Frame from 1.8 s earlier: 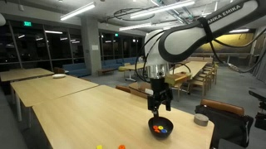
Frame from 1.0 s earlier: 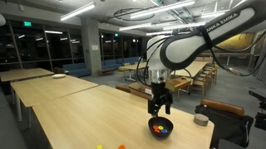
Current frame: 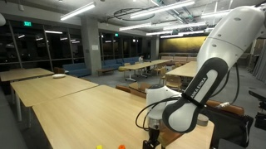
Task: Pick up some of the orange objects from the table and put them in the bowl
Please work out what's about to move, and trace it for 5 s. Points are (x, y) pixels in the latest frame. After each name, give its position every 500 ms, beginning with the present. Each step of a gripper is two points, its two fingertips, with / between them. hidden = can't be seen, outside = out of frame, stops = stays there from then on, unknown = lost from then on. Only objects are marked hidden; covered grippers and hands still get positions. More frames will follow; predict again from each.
orange ring piece: hidden hidden hidden hidden hidden hidden hidden (154, 123) (157, 123) (157, 132) hidden
gripper: outside (156, 147)/outside outside outside outside outside (151, 146)/(145, 147) (157, 120)/(151, 120) (163, 118)/(155, 118) (165, 119)/(152, 120) (162, 139)/(149, 146)

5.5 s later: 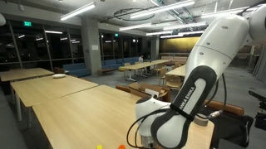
gripper: outside outside outside outside outside outside outside outside outside outside (155, 119)/(150, 119)

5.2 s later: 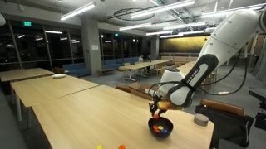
orange ring piece: (156, 117) (160, 128) stops
gripper: (158, 116)/(153, 116) (162, 115)/(153, 114) (157, 122)/(144, 121) (147, 136)/(133, 139) (137, 147)/outside outside outside outside outside outside outside

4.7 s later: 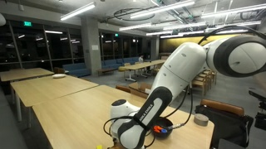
orange ring piece: hidden hidden hidden hidden hidden hidden (140, 127) (150, 119) (154, 120) (153, 128) (153, 128)
gripper: outside outside outside outside outside (128, 144)/(121, 144) (145, 127)/(140, 127) (153, 120)/(148, 119) (157, 120)/(151, 119) (157, 122)/(146, 121) (144, 127)/(130, 126)

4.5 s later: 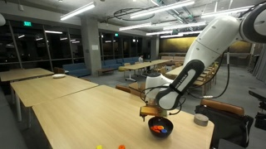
orange ring piece: (122, 147) (122, 147) (122, 147) (122, 147) (122, 147) (122, 147) (122, 147) (122, 147) (122, 147) (122, 147) (128, 136)
gripper: (157, 122)/(145, 121) (143, 127)/(129, 126) (136, 138)/(122, 138) (135, 140)/(121, 142) (132, 142)/(118, 144) (131, 146)/(117, 147) (131, 146)/(117, 147) (131, 146)/outside (131, 147)/outside (126, 147)/outside (130, 140)/(124, 141)

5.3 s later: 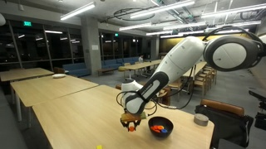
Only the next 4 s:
orange ring piece: (132, 129) (145, 119) (153, 122) (160, 126) stops
gripper: (135, 130)/(129, 131) (148, 120)/(142, 121) (158, 118)/(153, 119) (164, 117)/(154, 119) (176, 108)/(164, 112) (186, 102)/(176, 107) (197, 104)/(192, 110) (203, 103)/(200, 109) (203, 103)/(200, 109)

